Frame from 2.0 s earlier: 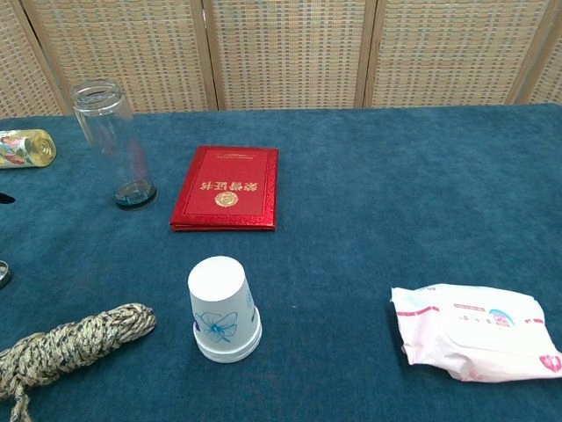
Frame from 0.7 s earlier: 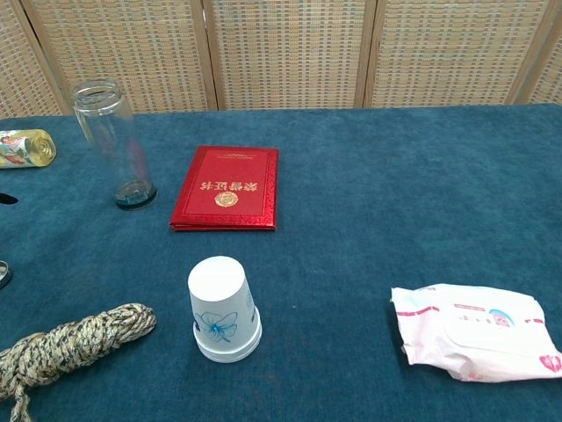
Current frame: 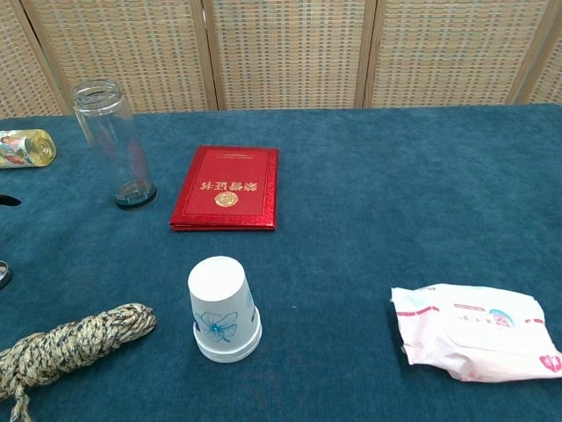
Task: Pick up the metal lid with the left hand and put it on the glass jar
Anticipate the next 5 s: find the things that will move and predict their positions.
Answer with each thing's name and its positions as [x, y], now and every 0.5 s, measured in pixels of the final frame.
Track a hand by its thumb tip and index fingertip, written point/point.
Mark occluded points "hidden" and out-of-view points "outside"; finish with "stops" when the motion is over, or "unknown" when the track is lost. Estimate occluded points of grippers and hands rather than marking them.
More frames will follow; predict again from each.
round metal lid: [0, 275] [0, 275] [0, 275] [0, 273] [0, 245] [3, 169] [23, 96] [66, 64] [85, 77] [90, 85] [93, 92]
left robot hand: outside outside outside outside outside [0, 124]/[0, 118] [12, 79]/[11, 73] [58, 47]/[57, 42] [80, 62]/[79, 56] [84, 73]/[84, 67] [81, 81]/[85, 78]

